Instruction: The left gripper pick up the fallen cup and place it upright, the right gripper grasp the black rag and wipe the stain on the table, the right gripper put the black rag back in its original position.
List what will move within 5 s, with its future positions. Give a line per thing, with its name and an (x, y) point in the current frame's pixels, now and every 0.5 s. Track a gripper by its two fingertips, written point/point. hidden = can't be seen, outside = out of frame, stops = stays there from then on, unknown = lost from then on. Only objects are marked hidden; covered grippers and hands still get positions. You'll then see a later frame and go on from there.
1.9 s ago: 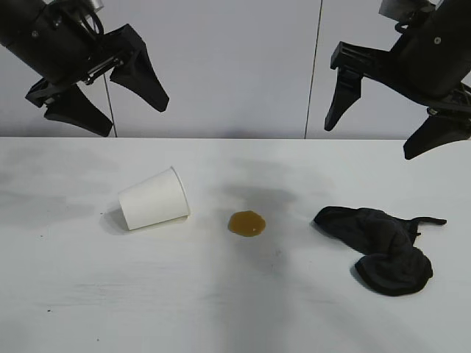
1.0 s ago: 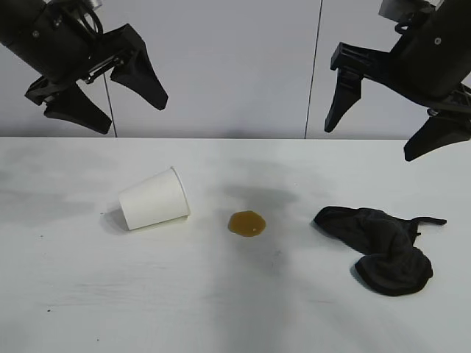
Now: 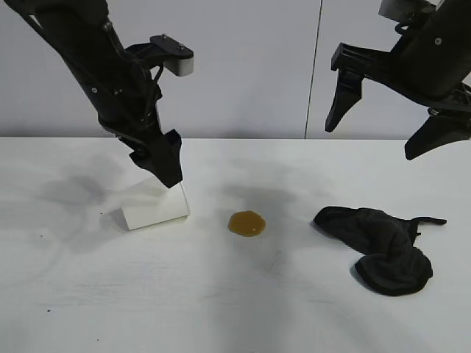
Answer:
white paper cup: (155, 201) (155, 201) (155, 201) (156, 194) (161, 163) (166, 132) (167, 127) (170, 159) (172, 179) (174, 192) (170, 202)
robot's left gripper: (157, 166)/(177, 190) (163, 191)/(181, 216) (165, 203)/(183, 229) (167, 218)/(179, 238) (176, 173)/(189, 192) (208, 125)/(219, 133) (185, 128)/(192, 147) (200, 173)/(202, 189) (202, 177)/(203, 194) (202, 194)/(203, 210) (201, 190)/(204, 214)

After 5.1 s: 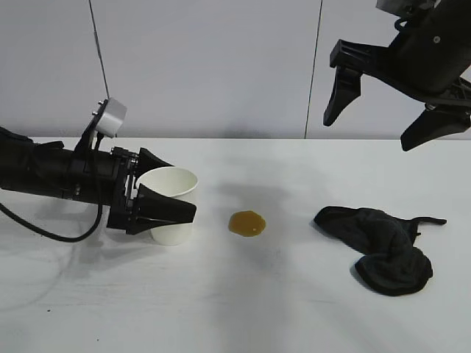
black rag: (382, 246) (382, 246) (382, 246) (382, 246) (382, 246) (375, 241) (331, 208) (264, 218) (265, 232) (325, 214) (249, 245)
robot's left gripper: (199, 187)/(203, 209) (164, 125)/(185, 120) (129, 109)/(167, 102) (114, 120)/(154, 114) (89, 123)/(129, 114) (92, 138)/(132, 128) stops
robot's right gripper: (340, 134)/(389, 149) (341, 136)/(390, 150) (342, 142)/(392, 157) (381, 167)/(433, 171) (374, 234)/(421, 236) (387, 253)/(394, 253) (325, 184)/(330, 186) (256, 196)/(262, 198) (259, 230)/(265, 231) (320, 211)/(326, 211) (235, 230)/(240, 230)

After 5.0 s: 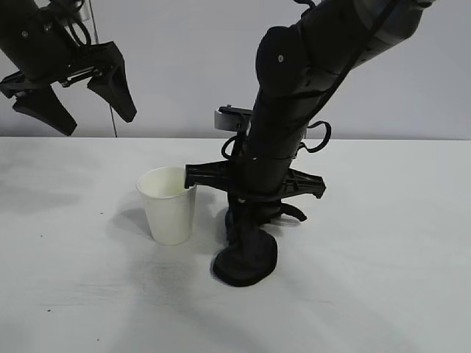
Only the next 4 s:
black rag: (249, 245) (297, 224) (314, 225) (249, 245) (299, 219) (328, 201) (327, 224) stops
robot's right gripper: (235, 230)/(240, 230) (286, 210)/(292, 210) (305, 214)/(311, 215) (229, 227)/(235, 228) (298, 208)/(304, 208) (307, 175)/(343, 180) (285, 155)/(326, 167) (299, 130)/(341, 145) (300, 131)/(342, 144)

